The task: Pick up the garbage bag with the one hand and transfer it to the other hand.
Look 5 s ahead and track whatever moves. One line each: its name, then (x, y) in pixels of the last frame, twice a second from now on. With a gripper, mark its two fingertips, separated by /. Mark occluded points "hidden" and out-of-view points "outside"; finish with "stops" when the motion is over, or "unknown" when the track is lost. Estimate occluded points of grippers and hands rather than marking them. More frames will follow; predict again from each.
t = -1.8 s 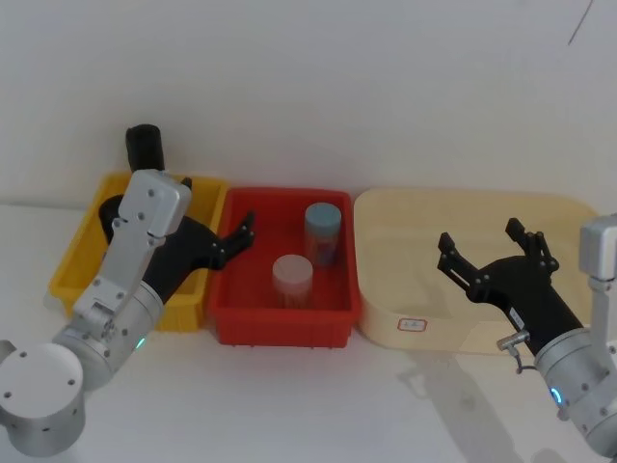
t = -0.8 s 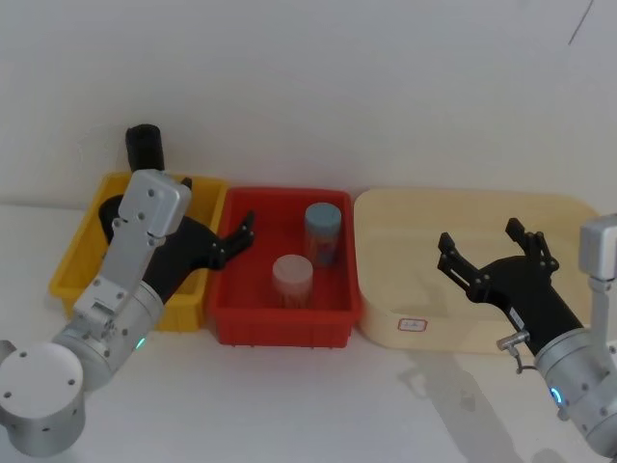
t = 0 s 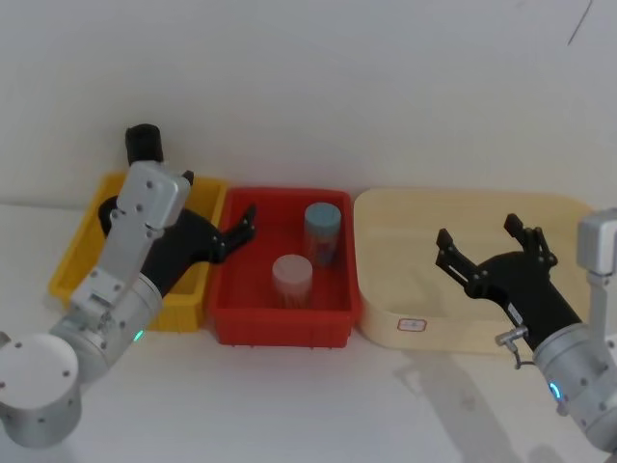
robot's left gripper: (197, 170)/(257, 205) (170, 108)/(233, 148) (84, 109)/(148, 149) (29, 158)/(91, 197) (27, 179)/(84, 215) (45, 188)/(96, 219) (70, 205)/(116, 234) (92, 211)/(136, 238) (114, 210)/(156, 238) (134, 212)/(174, 241) (136, 208)/(176, 237)
robot's right gripper: (442, 230)/(507, 214) (412, 189)/(478, 169) (378, 184)/(440, 164) (338, 202)/(395, 179) (314, 213)/(368, 189) (298, 229)/(349, 204) (280, 243)/(329, 218) (266, 250)/(313, 225) (263, 250)/(310, 224) (265, 250)/(311, 226) (269, 254)/(315, 230)

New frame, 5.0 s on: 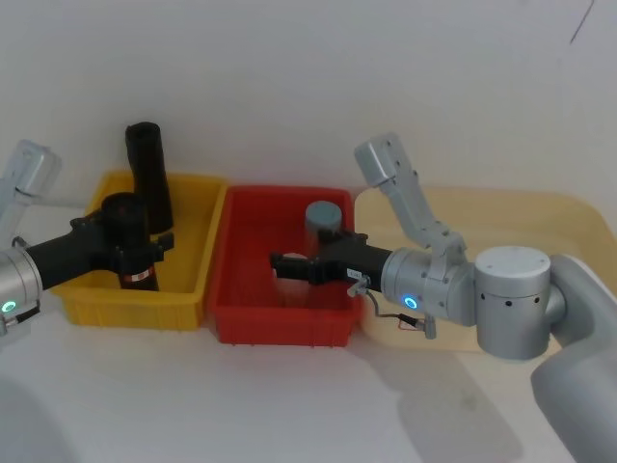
black garbage bag roll with red label: (131, 242) (131, 242) (131, 242) (131, 242) (131, 242) (129, 241) (127, 240) (126, 240) (129, 231) (140, 172) (193, 141)
toothpick jar with pink lid: (292, 282) (292, 282) (292, 282) (292, 282) (292, 282) (293, 281) (293, 279) (301, 263) (357, 209) (448, 184) (463, 214)
robot's left gripper: (136, 208)/(176, 237) (134, 205)/(174, 233) (128, 202)/(169, 230) (126, 202)/(168, 230) (126, 201)/(168, 229) (131, 204)/(164, 226) (137, 208)/(157, 222) (137, 208)/(157, 221) (137, 198)/(157, 211) (147, 122)/(169, 137) (193, 55)/(215, 70)
robot's right gripper: (269, 254)/(315, 230) (275, 265)/(320, 241) (272, 272)/(317, 248) (266, 277)/(310, 253) (265, 276)/(306, 254) (270, 273)/(300, 257) (270, 273)/(299, 257) (277, 255)/(307, 239) (333, 190)/(368, 176) (430, 157)/(469, 148) (483, 193)/(522, 188)

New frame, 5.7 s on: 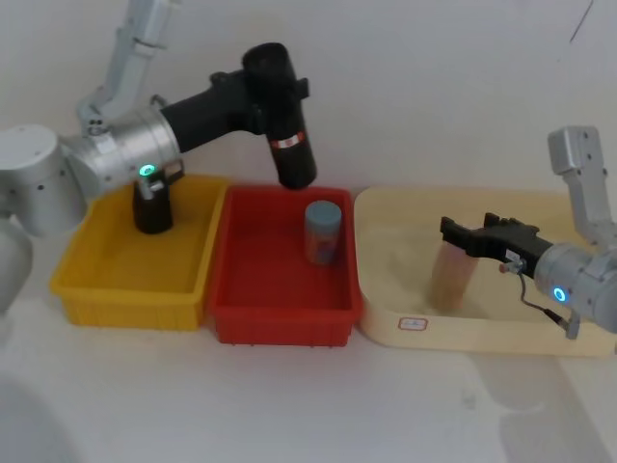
black garbage bag roll with red label: (281, 114) (317, 132) (353, 151) (368, 161) (368, 164) (364, 166) (359, 166) stops
toothpick jar with pink lid: (454, 271) (449, 277) (444, 282) stops
robot's left gripper: (290, 66)/(310, 82) (343, 86)/(360, 101) (378, 110)/(394, 125) (386, 116)/(402, 131) (387, 118)/(402, 133) (381, 120)/(397, 135) (377, 121)/(393, 135) stops
robot's right gripper: (444, 219)/(483, 214) (430, 221)/(481, 214) (424, 215)/(477, 204) (380, 218)/(431, 198) (339, 212)/(389, 186) (333, 191)/(385, 163) (324, 195)/(374, 166) (323, 194)/(371, 167) (324, 191)/(372, 166) (325, 193)/(365, 172) (331, 190)/(358, 176)

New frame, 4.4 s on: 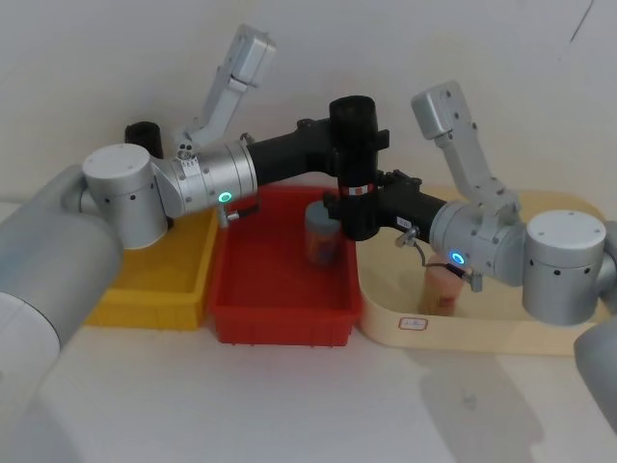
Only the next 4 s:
black garbage bag roll with red label: (356, 166) (356, 166) (357, 167) (376, 158) (405, 148) (475, 142) (450, 204) (423, 239) (410, 253)
robot's left gripper: (375, 119)/(391, 134) (375, 120)/(391, 134) (375, 119)/(393, 136) (368, 114)/(400, 143) stops
robot's right gripper: (324, 193)/(368, 170) (331, 190)/(358, 176) (331, 190)/(358, 176) (334, 189)/(361, 175) (381, 169)/(411, 158) (452, 156)/(483, 150) (470, 154)/(520, 147) (476, 153)/(530, 147) unknown

